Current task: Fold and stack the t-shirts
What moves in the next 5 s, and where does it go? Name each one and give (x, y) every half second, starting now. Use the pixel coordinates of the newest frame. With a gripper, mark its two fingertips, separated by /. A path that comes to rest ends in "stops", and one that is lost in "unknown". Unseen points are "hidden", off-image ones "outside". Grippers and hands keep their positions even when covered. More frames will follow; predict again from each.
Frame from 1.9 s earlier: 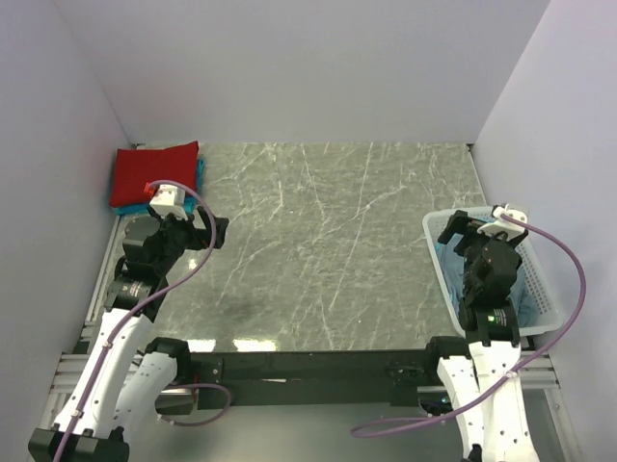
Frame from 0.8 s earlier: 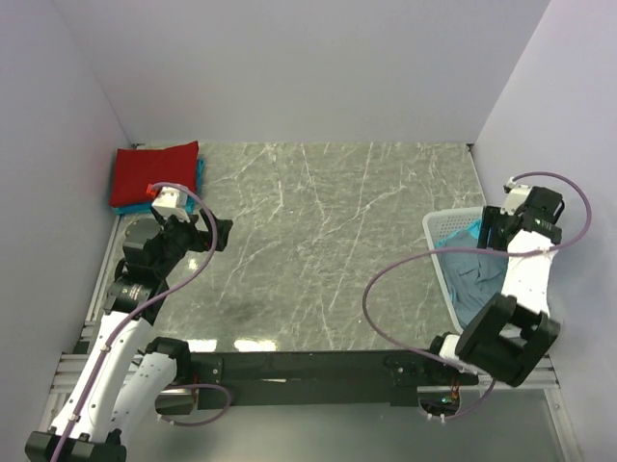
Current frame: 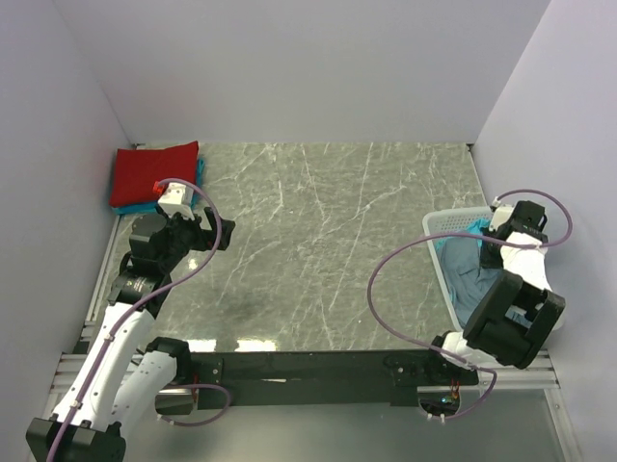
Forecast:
grey-blue t-shirt: (485, 282) (463, 245) (420, 203) (370, 197) (322, 224) (296, 243) (299, 244) (299, 244) (299, 244) (299, 243) (300, 248)
robot's left gripper: (202, 218)/(234, 222) (199, 218)/(231, 221) (192, 216)/(225, 220) (186, 216)/(220, 219) (181, 214)/(216, 217) (212, 220)/(242, 229) (273, 278)/(295, 288) (266, 303)/(288, 308) (270, 304)/(282, 307) (276, 299)/(279, 300) (271, 291)/(271, 291)
robot's right gripper: (485, 265)/(485, 265) (471, 169)/(471, 169) (409, 129)/(409, 129) (335, 99)/(335, 99) (317, 117)/(317, 117) (364, 203)/(382, 193) (359, 274)/(360, 251) (350, 275)/(351, 255) (334, 280)/(337, 267) (318, 268)/(322, 256) (328, 259)/(328, 259)

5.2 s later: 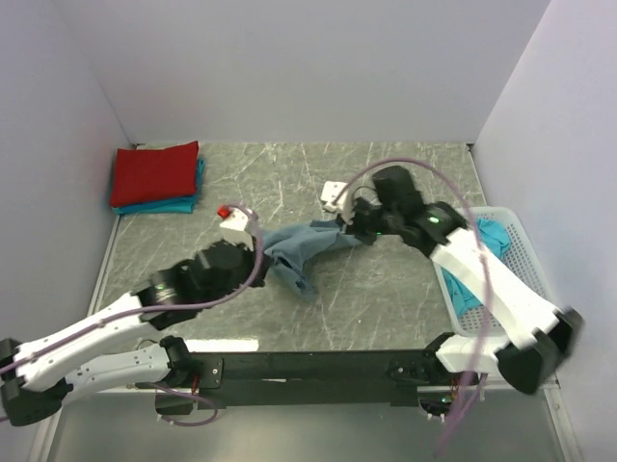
grey-blue t-shirt: (300, 250) (291, 279) (281, 308) (282, 303) (280, 292) (277, 280) (275, 270) (275, 270) (275, 267) stops
robot's left gripper: (273, 259)/(273, 259) (281, 222)/(281, 222) (281, 240)/(281, 240) (273, 242)/(273, 242) (265, 249)/(265, 249) (248, 224)/(248, 224) (209, 241)/(231, 229) (209, 229)/(234, 229) (203, 227)/(230, 228) (201, 226)/(228, 227) (217, 231)/(240, 233)
robot's right gripper: (340, 229)/(340, 229) (362, 243)/(366, 223) (331, 301)/(330, 281) (327, 283)/(327, 283) (407, 224)/(407, 224) (334, 176)/(338, 170) (336, 242)/(341, 228) (333, 249)/(340, 237) (328, 241)/(328, 241) (267, 133)/(285, 125) (322, 205)/(336, 194)

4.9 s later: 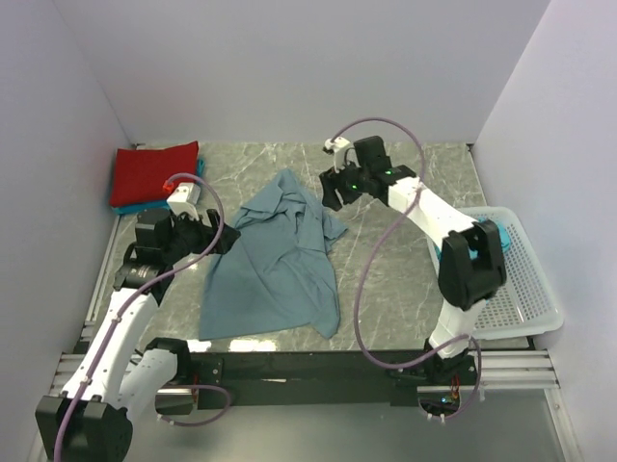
grey-blue t-shirt: (276, 265) (276, 265) (276, 265) (276, 265) (282, 260) (290, 253) (290, 253) (290, 253) (292, 250) (290, 154) (302, 201)
robot's left gripper: (215, 230)/(239, 232) (222, 236)/(245, 239) (223, 237)/(246, 240) (225, 238)/(247, 240) (228, 238)/(249, 242) (234, 240)/(254, 245) (299, 291)/(317, 300) (321, 293)/(340, 300) (320, 293)/(320, 293) (211, 106)/(211, 106) (199, 223)/(199, 223)
robot's right gripper: (322, 204)/(336, 193) (309, 214)/(320, 208) (320, 207)/(322, 206) (321, 208)/(325, 206) (352, 151)/(357, 148) (346, 193)/(361, 178) (356, 211)/(366, 196) (356, 209)/(365, 197) (359, 189)/(359, 189) (383, 84)/(383, 84) (422, 230)/(422, 230)

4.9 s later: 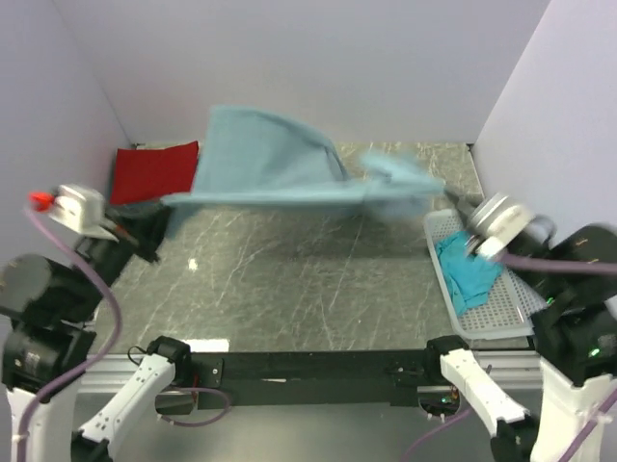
grey-blue t-shirt: (292, 173) (323, 266) (315, 224) (308, 163) (309, 235) (309, 270) (309, 270) (309, 270) (306, 272) (297, 275) (296, 273)
robot's left gripper: (178, 196)/(178, 196) (220, 272)/(220, 272) (236, 143)/(236, 143) (188, 165)/(188, 165) (231, 283)/(244, 293) (234, 255)/(252, 251) (247, 211)/(260, 208) (250, 227)/(262, 225) (240, 230)/(252, 228) (212, 254)/(224, 249) (206, 248)/(218, 243)
robot's right gripper: (439, 183)/(439, 183) (417, 285)/(417, 285) (372, 128)/(372, 128) (434, 168)/(434, 168) (403, 304)/(407, 282) (366, 236)/(373, 226) (361, 221)/(370, 217) (359, 240)/(368, 236) (369, 237)/(370, 236) (387, 223)/(387, 223) (397, 198)/(404, 194)

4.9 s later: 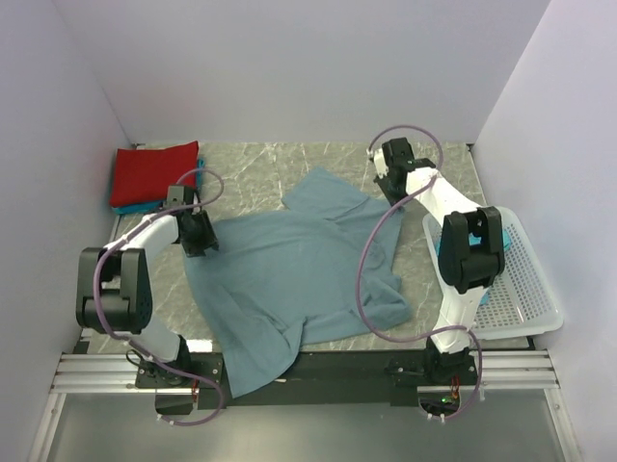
robot's left gripper: (206, 253)/(218, 248) (200, 221)/(219, 216) (206, 232)/(226, 230) (206, 231)/(226, 229) (207, 230)/(227, 228) (197, 229)/(218, 226) stops
robot's right gripper: (398, 205)/(402, 202) (376, 222)/(388, 214) (371, 256)/(382, 248) (404, 244)/(404, 244) (409, 247)/(425, 236) (350, 192)/(362, 184) (352, 189)/(365, 184) (358, 196)/(360, 195) (373, 228)/(373, 228) (378, 201)/(387, 198) (366, 188)/(375, 187)

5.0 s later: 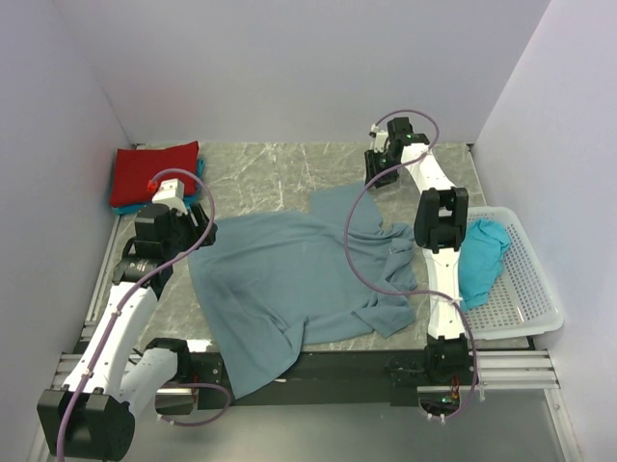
grey-blue t-shirt: (298, 278) (298, 278) (298, 278) (298, 278) (298, 278) (298, 278) (298, 278) (298, 277) (280, 227) (304, 158) (319, 245)
robot's left gripper: (194, 229)/(216, 226) (195, 230)/(216, 227) (195, 231)/(217, 227) (195, 231)/(217, 228) (176, 232)/(193, 224) (173, 233)/(182, 226) (186, 226)/(192, 223) (190, 224)/(190, 224) (157, 154)/(157, 154) (73, 115)/(73, 115) (14, 157)/(14, 157)
robot's right gripper: (366, 188)/(375, 187) (360, 182)/(369, 181) (359, 184)/(367, 183) (362, 185)/(364, 185) (364, 187)/(364, 187) (359, 180)/(359, 180) (358, 181)/(358, 181) (358, 178)/(358, 178) (372, 125)/(372, 125) (469, 60)/(469, 60) outside

